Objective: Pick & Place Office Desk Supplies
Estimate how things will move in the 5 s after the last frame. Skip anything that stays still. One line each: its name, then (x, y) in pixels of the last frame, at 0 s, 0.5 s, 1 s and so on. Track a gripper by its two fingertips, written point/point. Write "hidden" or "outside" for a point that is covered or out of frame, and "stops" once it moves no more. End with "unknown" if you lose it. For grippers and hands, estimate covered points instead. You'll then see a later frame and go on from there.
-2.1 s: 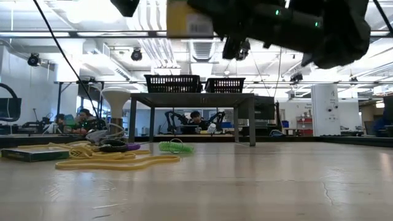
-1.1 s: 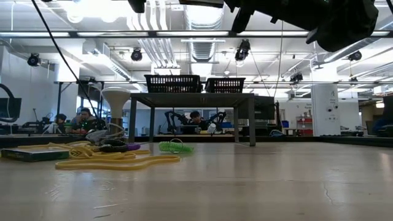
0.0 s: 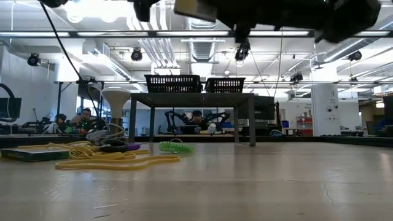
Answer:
yellow and green crayon box: (196, 4) (188, 26) (180, 49) (171, 72) hidden hidden hidden hidden hidden hidden hidden
green coil keychain: (176, 147) (176, 147) (176, 147) (176, 147) (176, 147) (176, 147) (176, 147) (176, 147) (176, 147) (180, 145) (189, 33)
robot's left gripper: outside (165, 14)/(165, 14) (173, 58)/(173, 59) (174, 68)/(174, 69) (172, 75)/(172, 78) (173, 65)/(172, 70) (168, 23)/(168, 22) (141, 26)/(134, 19) (130, 66)/(125, 59) stops
robot's right gripper: outside/(198, 3) (236, 7)/(237, 16) (222, 17)/(223, 24) (227, 3)/(226, 11) (226, 4)/(226, 10) (226, 4)/(226, 9) (219, 11)/(220, 16) (194, 72)/(196, 77) (166, 128)/(168, 127) (181, 144)/(181, 144) (188, 34)/(188, 35)

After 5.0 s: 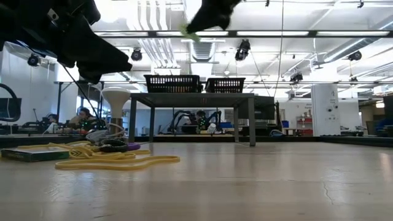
black coil keychain: (113, 142) (113, 142) (113, 142) (113, 142) (113, 142) (113, 142) (113, 142) (131, 116) (164, 66) (200, 67) hidden
robot's left gripper: (130, 66)/(126, 59) (132, 67)/(128, 60) (132, 67)/(129, 60) (122, 74)/(116, 66) (48, 116)/(42, 113) (57, 121)/(54, 116) (66, 130)/(68, 125) (70, 128)/(72, 123) (81, 116)/(82, 110) (82, 114)/(83, 109) (84, 113)/(85, 107)
robot's right gripper: (188, 34)/(188, 35) (222, 81)/(222, 81) (219, 82)/(224, 85) (201, 29)/(204, 33) (178, 54)/(183, 58) (128, 97)/(135, 101) (114, 141)/(124, 143) (129, 126)/(130, 126) (165, 45)/(166, 45) (213, 64)/(214, 64) (224, 80)/(226, 80)

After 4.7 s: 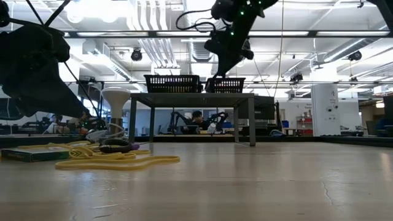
robot's left gripper: (83, 114)/(84, 109) (85, 110)/(86, 104) (60, 82)/(58, 71) (31, 121)/(32, 117) (73, 139)/(75, 135) (73, 139)/(73, 137) (73, 140)/(74, 139) (75, 141)/(75, 141) (70, 137)/(70, 137) (76, 140)/(75, 140) (78, 133)/(78, 133)
robot's right gripper: (219, 75)/(220, 75) (223, 79)/(227, 79) (206, 35)/(209, 37) (214, 31)/(213, 39) outside/(206, 4) outside/(205, 3) outside/(205, 3) outside/(205, 2) outside/(205, 1) stops

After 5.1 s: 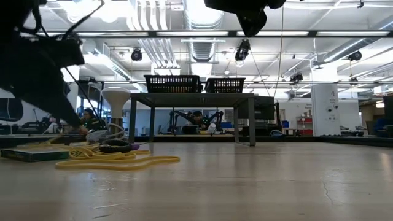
thin pale rubber band: (80, 136) (96, 76) (149, 39) (184, 55) (184, 65) hidden hidden hidden hidden hidden hidden
long yellow rubber band: (63, 144) (76, 129) (71, 147) stops
robot's left gripper: (80, 124)/(80, 124) (108, 59)/(108, 59) (166, 9)/(166, 9) (187, 38)/(187, 38) (190, 52)/(190, 52) (184, 60)/(184, 60) (177, 75)/(179, 76) (163, 50)/(165, 49) (137, 63)/(135, 60) (83, 128)/(83, 126) (88, 127)/(90, 124)
robot's right gripper: outside/(206, 3) (209, 0)/(208, 6) outside/(221, 4) (238, 41)/(238, 41) (234, 69)/(235, 67) (234, 62)/(236, 61) (226, 62)/(228, 61) (209, 44)/(211, 46) (171, 88)/(172, 92) (119, 128)/(120, 130) (123, 138)/(122, 139)

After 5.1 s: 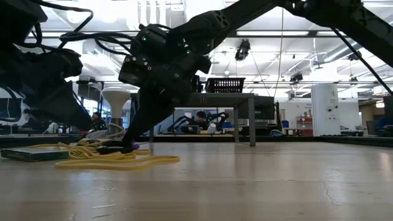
black coil keychain: (115, 147) (114, 148) (115, 149) (163, 83) (212, 37) (220, 82) hidden hidden hidden hidden hidden
robot's left gripper: (89, 126)/(90, 123) (91, 124)/(93, 121) (91, 124)/(94, 121) (92, 123)/(94, 120) (96, 119)/(98, 115) (97, 117)/(100, 114) (98, 116)/(101, 112) (99, 114)/(102, 111) (83, 119)/(81, 116) (84, 139)/(75, 135) (85, 148)/(78, 144)
robot's right gripper: (126, 138)/(125, 139) (123, 135)/(122, 136) (119, 147)/(119, 148) (166, 79)/(166, 80) (213, 32)/(213, 32) (220, 77)/(220, 77) (220, 82)/(221, 83) (198, 37)/(201, 40) (178, 31)/(177, 36) (184, 25)/(184, 28) (184, 26)/(184, 30)

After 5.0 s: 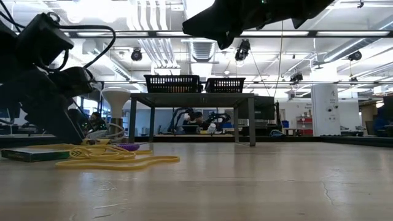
yellow and green crayon box: (35, 154) (72, 149) (99, 134) (125, 119) (133, 112) (145, 77) (157, 57) (168, 43) (174, 30) (164, 29) (177, 50)
long yellow rubber band: (71, 147) (95, 141) (119, 145) (143, 150) (150, 152) stops
robot's left gripper: (85, 148)/(78, 144) (93, 134)/(93, 134) (120, 85)/(120, 84) (126, 84)/(126, 84) (125, 81)/(125, 80) (117, 53)/(111, 42) (155, 9)/outside (180, 34)/(183, 24) (181, 29)/(181, 28) (163, 16)/(163, 15) (178, 56)/(178, 57)
robot's right gripper: (184, 26)/(184, 30) (183, 27)/(183, 30) (171, 54)/(172, 61) (138, 81)/(142, 87) (132, 103)/(133, 104) (141, 66)/(142, 68) (182, 27)/(182, 29) (184, 23)/(185, 25) (185, 28)/(185, 30) (226, 34)/(224, 39) (221, 29)/(220, 35)

